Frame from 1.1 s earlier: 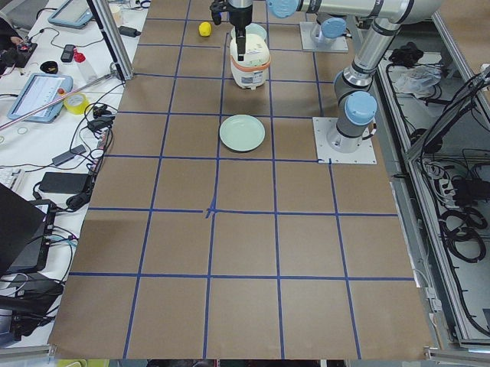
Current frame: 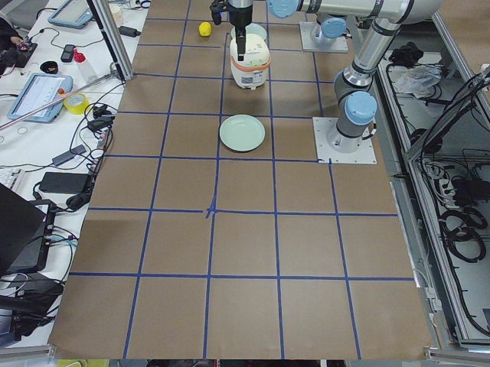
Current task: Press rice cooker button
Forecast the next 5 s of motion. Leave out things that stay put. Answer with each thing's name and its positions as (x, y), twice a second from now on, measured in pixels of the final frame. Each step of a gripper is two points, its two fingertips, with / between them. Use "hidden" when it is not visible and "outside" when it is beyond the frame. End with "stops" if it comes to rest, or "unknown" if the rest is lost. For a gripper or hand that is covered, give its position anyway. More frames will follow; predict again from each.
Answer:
right gripper: outside outside outside outside outside (247, 24)/(247, 23) (248, 29)/(247, 28) (248, 35)/(247, 34) stops

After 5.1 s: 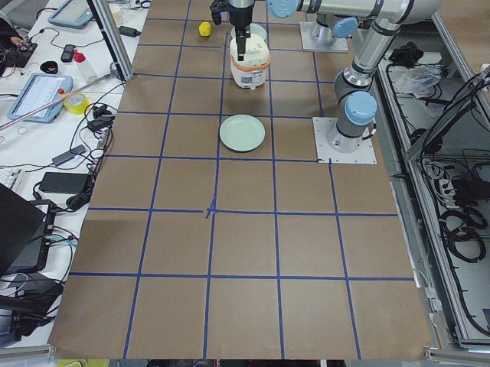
white rice cooker lid: (250, 50) (250, 47) (250, 43) (251, 42) stops
right gripper: (249, 38)/(248, 37) (248, 32)/(248, 31) (247, 26)/(247, 24) outside outside outside outside outside outside outside outside

